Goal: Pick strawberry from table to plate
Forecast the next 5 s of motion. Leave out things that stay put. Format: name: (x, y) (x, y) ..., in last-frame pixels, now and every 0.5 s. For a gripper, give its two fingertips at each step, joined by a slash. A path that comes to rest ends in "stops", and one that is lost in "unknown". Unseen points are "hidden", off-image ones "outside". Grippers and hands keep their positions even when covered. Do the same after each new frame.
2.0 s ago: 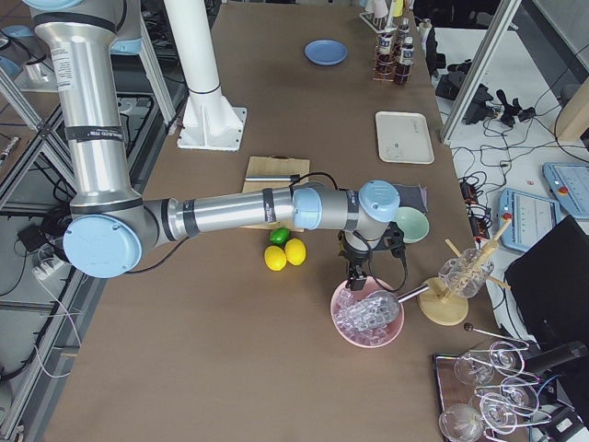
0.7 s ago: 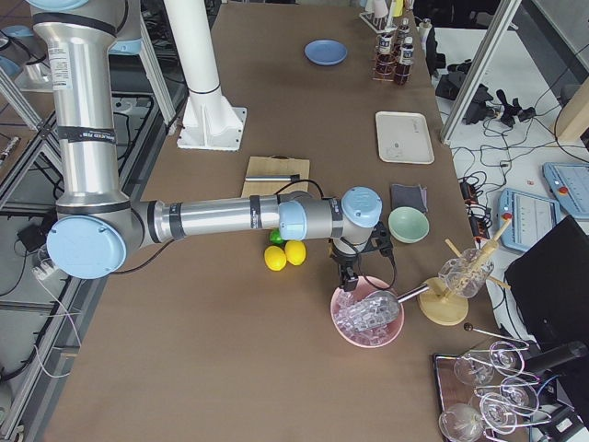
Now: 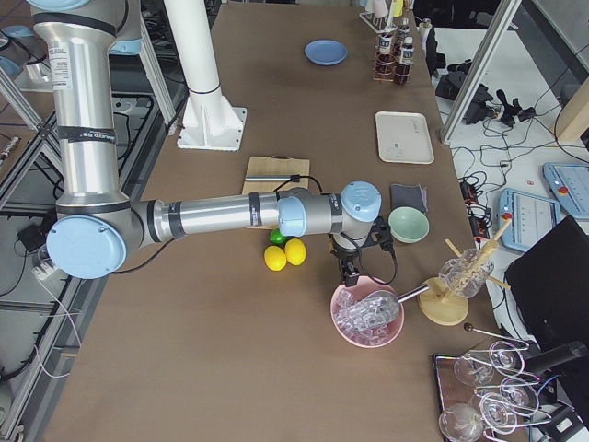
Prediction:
blue plate: (326, 52) (326, 52) (326, 52) (326, 52) (326, 52) (326, 52) (326, 52) (328, 54) (334, 57) (340, 61) (340, 77)
robot's left gripper: outside outside outside outside/(326, 5) (330, 18)/(329, 25) (332, 31)/(330, 37) (331, 37)/(329, 42) (329, 43)/(328, 47) (329, 47)/(329, 47) (337, 49)/(337, 49) (338, 67)/(338, 67)
robot's right gripper: (333, 253)/(344, 282) (334, 251)/(345, 279) (332, 251)/(343, 279) (331, 252)/(342, 280) (330, 250)/(341, 277) (329, 247)/(340, 275) (329, 247)/(340, 274) (330, 245)/(340, 273) (333, 240)/(342, 268) (345, 210)/(350, 235) (337, 191)/(340, 213)

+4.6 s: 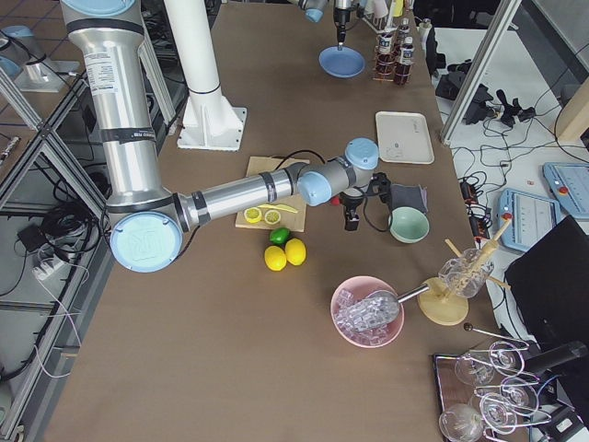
blue plate: (341, 62) (339, 82) (337, 101) (330, 107) (323, 114) (321, 117) (320, 119) stops
red strawberry: (335, 201) (335, 201) (335, 201) (335, 199) (335, 198) (332, 176) (328, 151) (325, 131) (320, 127) (315, 123) (314, 122)
robot's left gripper: (338, 51)/(338, 51) (337, 73)/(337, 73) (330, 90)/(330, 90) (325, 95)/(326, 95) (317, 100)/(318, 100) (309, 104)/(311, 107) (314, 87)/(319, 92) (325, 60)/(327, 65) (329, 46)/(330, 50) (330, 41)/(330, 45) (330, 40)/(330, 44)
robot's right gripper: (343, 205)/(348, 229) (335, 188)/(338, 209) (330, 185)/(333, 204) (333, 191)/(336, 208) (335, 192)/(337, 202) (337, 188)/(338, 195) (338, 155)/(338, 161) (325, 123)/(324, 129) (315, 118)/(315, 123) (315, 118)/(314, 123) (319, 112)/(318, 124)

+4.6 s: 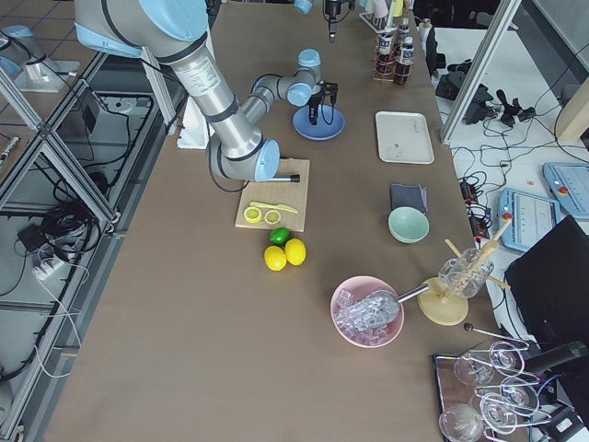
robot's left gripper: (330, 41)/(330, 44) (330, 40)/(331, 44) (335, 29)/(334, 34) (341, 1)/(338, 8) outside outside outside outside outside stops
robot's right gripper: (315, 118)/(314, 124) (324, 109)/(322, 124) (348, 129)/(351, 148) (368, 175)/(376, 199) (357, 236)/(367, 266) (340, 268)/(346, 302) (336, 276)/(341, 310) (335, 276)/(341, 309) (332, 275)/(338, 309) stops

